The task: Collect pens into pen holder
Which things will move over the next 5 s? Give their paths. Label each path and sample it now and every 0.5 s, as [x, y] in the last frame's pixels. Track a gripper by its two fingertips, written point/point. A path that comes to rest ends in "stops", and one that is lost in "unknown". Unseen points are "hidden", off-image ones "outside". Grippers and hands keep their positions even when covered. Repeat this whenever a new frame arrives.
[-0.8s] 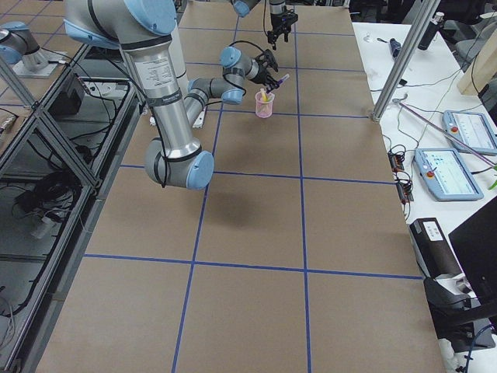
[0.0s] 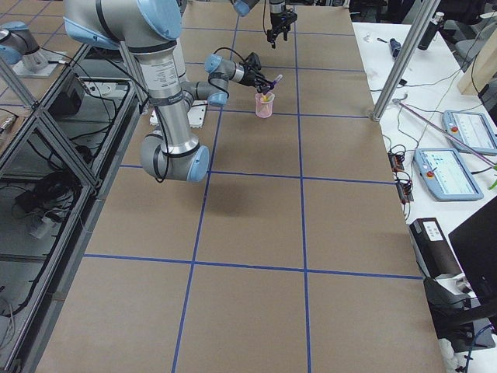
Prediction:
purple pen: [273, 85] [271, 86] [270, 87] [269, 91] [268, 94] hidden hidden hidden hidden [268, 99] [268, 99]
robot's left gripper: [285, 42]/[274, 49] [285, 42]/[274, 49] [285, 42]/[274, 49] [285, 42]/[274, 49] [285, 42]/[274, 49] [285, 42]/[274, 49] [283, 42]/[276, 50] [280, 36]/[276, 45] [275, 18]/[271, 25] outside/[266, 3] outside
robot's right gripper: [272, 86]/[273, 88] [271, 87]/[272, 90] [269, 87]/[270, 90] [268, 88]/[269, 90] [266, 86]/[268, 91] [264, 74]/[269, 87] [284, 81]/[289, 96] [307, 105]/[312, 120] [318, 147]/[328, 164] [309, 198]/[321, 219] [286, 243]/[296, 268]

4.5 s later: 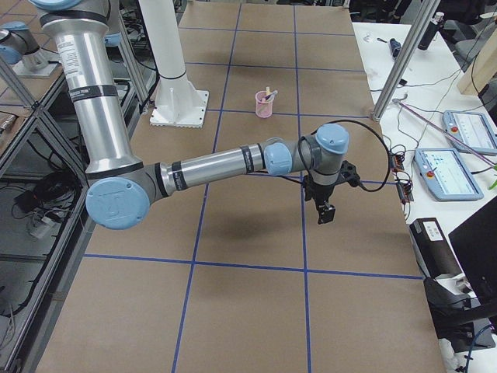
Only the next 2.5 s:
robot's left gripper: outside/[266, 2] outside outside stops
robot's right gripper: [308, 201]/[320, 221] [285, 244]/[295, 270] [275, 256]/[283, 284] [274, 257]/[281, 285] stops

